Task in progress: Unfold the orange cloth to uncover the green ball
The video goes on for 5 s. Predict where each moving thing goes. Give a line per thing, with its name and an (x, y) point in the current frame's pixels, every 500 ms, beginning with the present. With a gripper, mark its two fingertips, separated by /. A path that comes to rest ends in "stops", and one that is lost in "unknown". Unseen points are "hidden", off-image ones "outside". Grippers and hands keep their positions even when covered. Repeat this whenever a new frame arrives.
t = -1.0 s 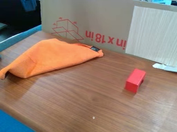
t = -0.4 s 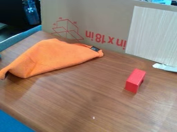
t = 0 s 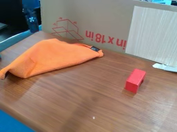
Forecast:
orange cloth: (50, 58) (50, 58) (50, 58) (50, 58) (50, 58) (50, 58) (49, 57) (49, 57) (51, 58) (51, 61) (51, 65)
black robot gripper: (33, 33)/(36, 31) (33, 41)/(36, 39) (32, 48)/(36, 46) (32, 50)/(36, 48) (33, 51)/(36, 49) (34, 53)/(36, 50) (35, 53)/(36, 50) (36, 52)/(37, 50) (39, 45)/(42, 44) (52, 51)/(56, 49) (57, 66)/(61, 64)

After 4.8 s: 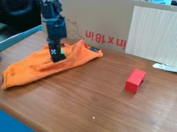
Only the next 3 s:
orange cloth: (50, 63) (52, 68) (53, 73) (54, 77) (56, 81) (58, 85) (58, 87)
green ball: (60, 53) (56, 62) (54, 70) (56, 76) (58, 82) (57, 90) (56, 94)
black robot gripper: (56, 62)/(61, 60) (57, 74)/(61, 72) (56, 84)/(60, 82) (53, 91)/(57, 89) (50, 99)/(54, 97) (41, 105)/(45, 103) (35, 108)/(39, 106)

